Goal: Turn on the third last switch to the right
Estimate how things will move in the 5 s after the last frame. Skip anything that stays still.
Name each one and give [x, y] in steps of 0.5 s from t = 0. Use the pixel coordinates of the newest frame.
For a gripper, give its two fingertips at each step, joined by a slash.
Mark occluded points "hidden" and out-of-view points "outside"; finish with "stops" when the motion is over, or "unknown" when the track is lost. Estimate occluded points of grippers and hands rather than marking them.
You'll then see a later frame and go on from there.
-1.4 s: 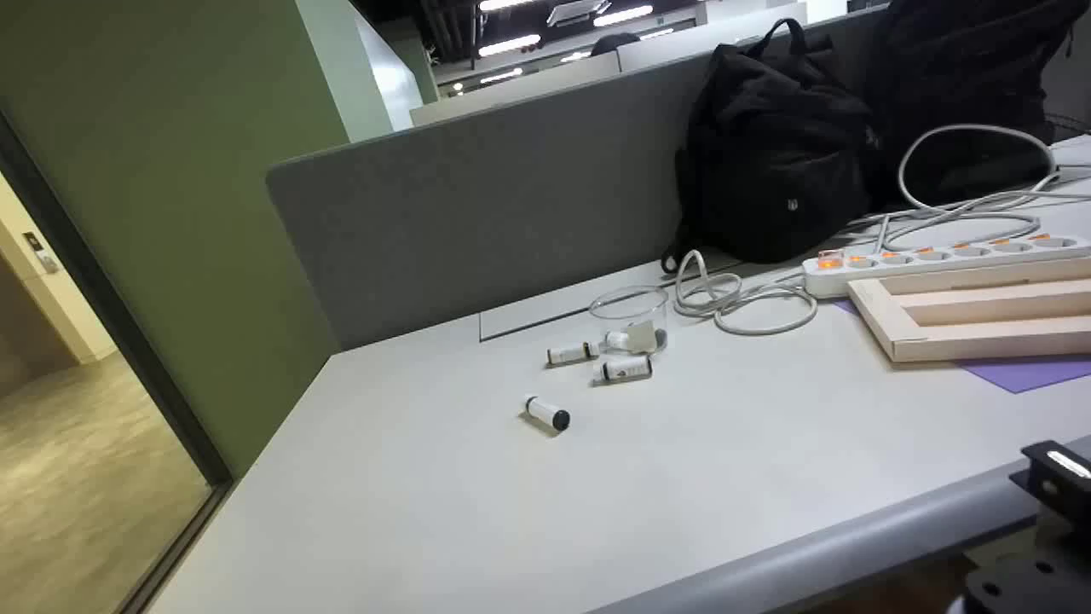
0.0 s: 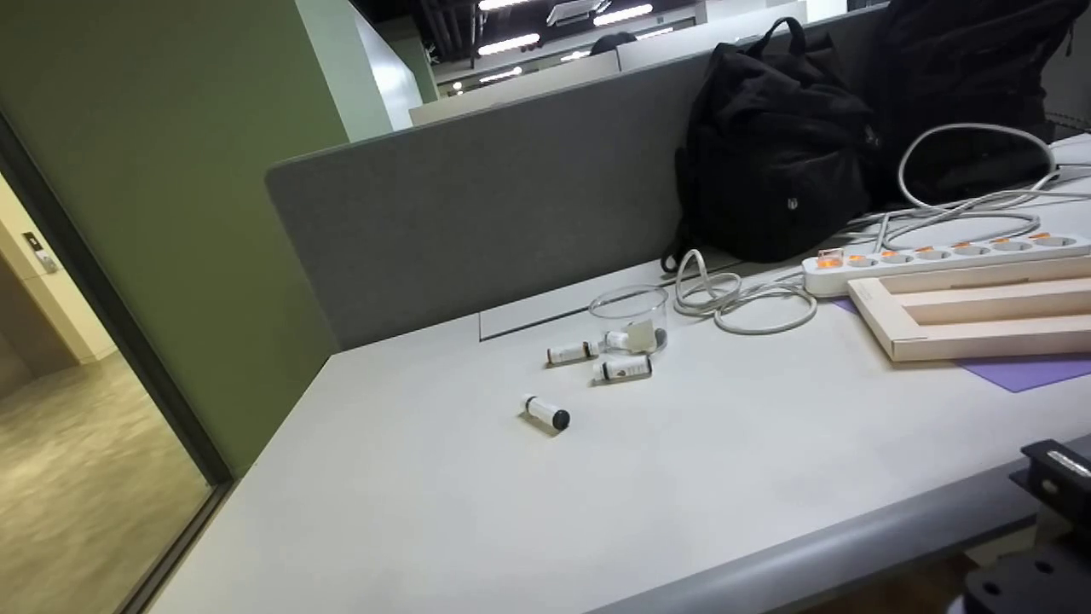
gripper: outside outside outside [1053, 12]/[967, 30] [1089, 129]/[1053, 139] [1047, 212]/[1046, 212] [1045, 225]/[1044, 225] [1035, 221]/[1034, 221] [998, 216]/[997, 217] [967, 211]/[966, 212] [963, 220]/[962, 220]

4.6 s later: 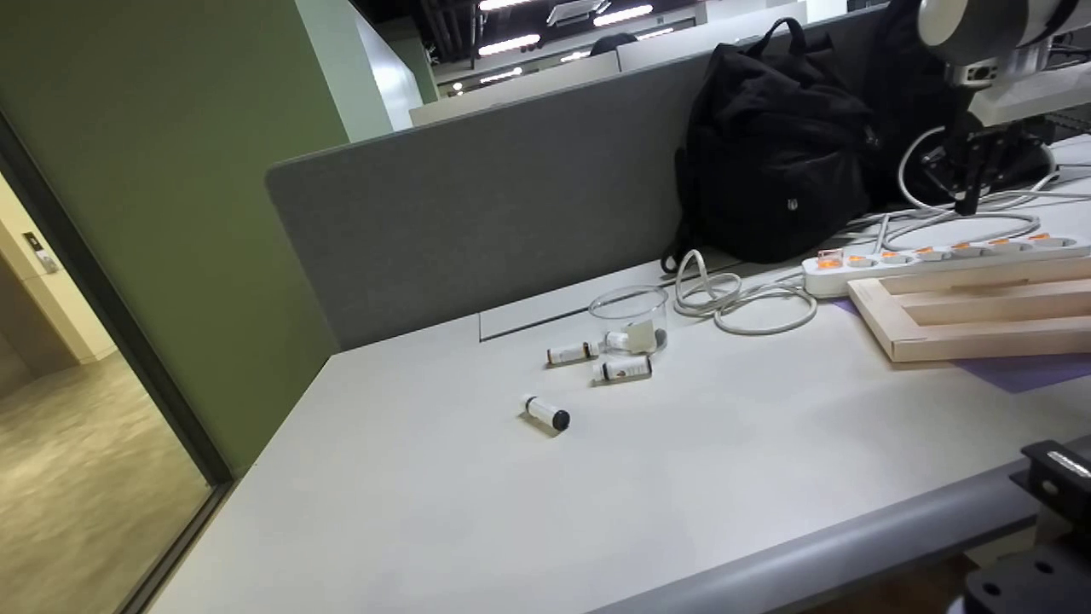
gripper: [966, 211]/[965, 211] [963, 224]/[962, 224] [967, 238]/[966, 238] [964, 241]/[964, 242] [965, 239]/[964, 239] [975, 236]/[975, 237] [972, 236]/[971, 236] [971, 237]/[970, 237] [962, 243]/[961, 243] [963, 242]/[962, 242] [970, 240]/[970, 240]

